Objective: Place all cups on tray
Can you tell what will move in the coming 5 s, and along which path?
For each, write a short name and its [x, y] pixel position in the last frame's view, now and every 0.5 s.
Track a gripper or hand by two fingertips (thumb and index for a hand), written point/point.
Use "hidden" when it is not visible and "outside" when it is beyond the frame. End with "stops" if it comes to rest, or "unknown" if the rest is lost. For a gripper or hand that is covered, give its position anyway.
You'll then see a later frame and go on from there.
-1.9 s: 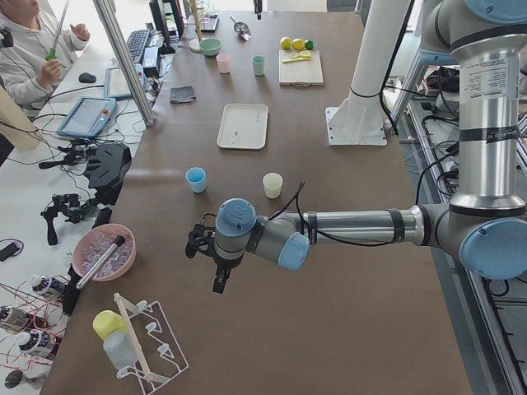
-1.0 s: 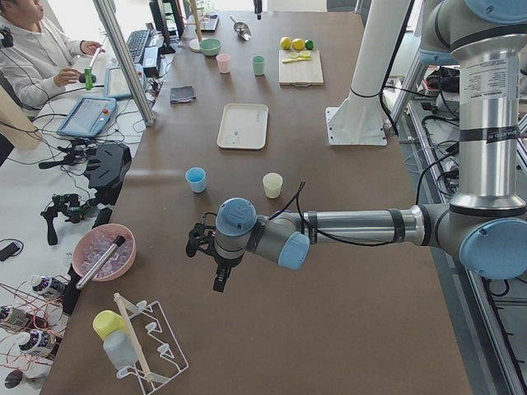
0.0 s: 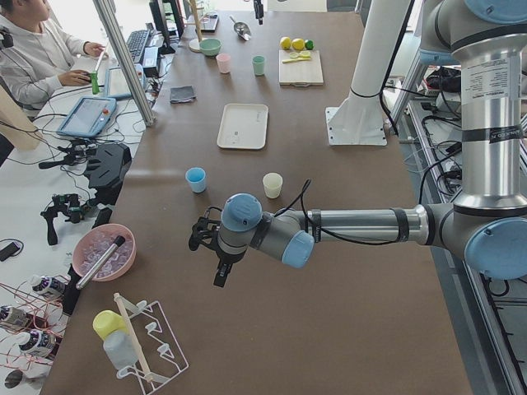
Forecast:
green cup: [259, 65] [259, 65] [259, 65] [259, 65] [258, 67] [253, 78] [248, 89] [246, 99] [248, 105] hidden hidden
cream cup: [273, 185] [273, 185] [273, 185] [273, 185] [273, 185] [273, 185] [273, 185] [273, 185] [273, 185] [265, 172] [255, 154]
hand on the right: [102, 48]/[107, 54] [80, 53]/[85, 55] [71, 57]/[76, 58] [71, 62]/[76, 64] [70, 67]/[75, 68] outside outside outside outside outside outside
robot's left gripper: [220, 280]/[230, 253] [223, 276]/[232, 249] [223, 272]/[232, 245] [222, 271]/[231, 244] [228, 258]/[232, 230] [243, 223]/[242, 198] [260, 209]/[258, 188] [269, 200]/[268, 181] [271, 194]/[270, 184] [265, 174]/[265, 174] [247, 144]/[247, 144]
robot's right gripper: [261, 28]/[258, 22] [261, 35]/[258, 30] [257, 55]/[255, 50] [258, 63]/[257, 58] [257, 64]/[257, 63] [248, 70]/[248, 69] [244, 86]/[244, 86] [247, 97]/[247, 97] [247, 99]/[248, 96] [237, 79]/[241, 75] [231, 58]/[234, 54]

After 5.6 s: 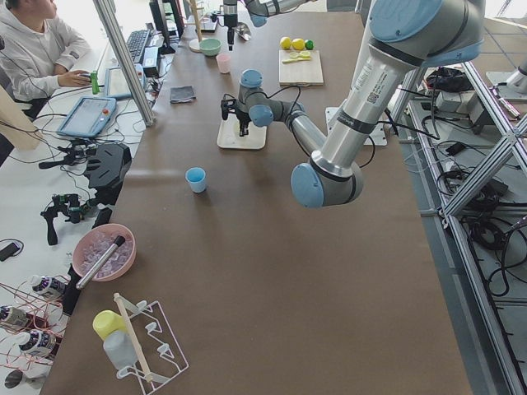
pink cup: [223, 63] [223, 63] [224, 63] [225, 66] [227, 77] [229, 88] [232, 96] [234, 101] hidden hidden hidden
blue cup: [196, 179] [196, 179] [196, 179] [196, 179] [196, 179] [196, 179] [197, 169] [200, 149] [214, 126] [222, 120] [228, 119]
robot's left gripper: [241, 137]/[241, 136] [242, 139]/[241, 127] [241, 140]/[241, 123] [218, 162]/[222, 145] [194, 187]/[198, 170] [188, 191]/[192, 174] [197, 184]/[198, 180] [199, 157]/[199, 157] [216, 133]/[216, 133] [227, 123]/[227, 123] [224, 126]/[224, 119]
robot's right gripper: [231, 53]/[233, 47] [227, 56]/[229, 50] [226, 61]/[228, 56] [228, 63]/[229, 61] [222, 66]/[223, 66] [228, 85]/[228, 84] [236, 96]/[236, 96] [236, 99]/[237, 98] [231, 96]/[235, 90] [230, 93]/[234, 87] [224, 79]/[229, 74]

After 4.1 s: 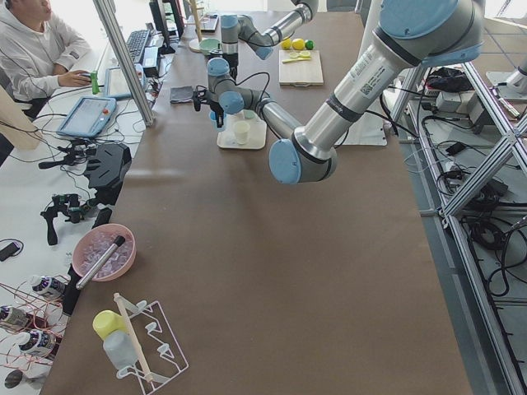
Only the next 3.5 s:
blue cup: [218, 120] [224, 119] [229, 118] stops
robot's left gripper: [219, 128]/[219, 128] [228, 123]/[228, 122] [221, 131]/[221, 122] [212, 170]/[218, 154] [206, 239]/[219, 216] [222, 275]/[236, 250] [224, 275]/[236, 249] [221, 269]/[233, 244]
robot's right gripper: [230, 94]/[234, 88] [230, 92]/[234, 86] [223, 71]/[227, 66] [228, 42]/[231, 38] [238, 25]/[238, 21] [242, 18]/[242, 14] [248, 19]/[247, 14] [248, 20]/[246, 15]

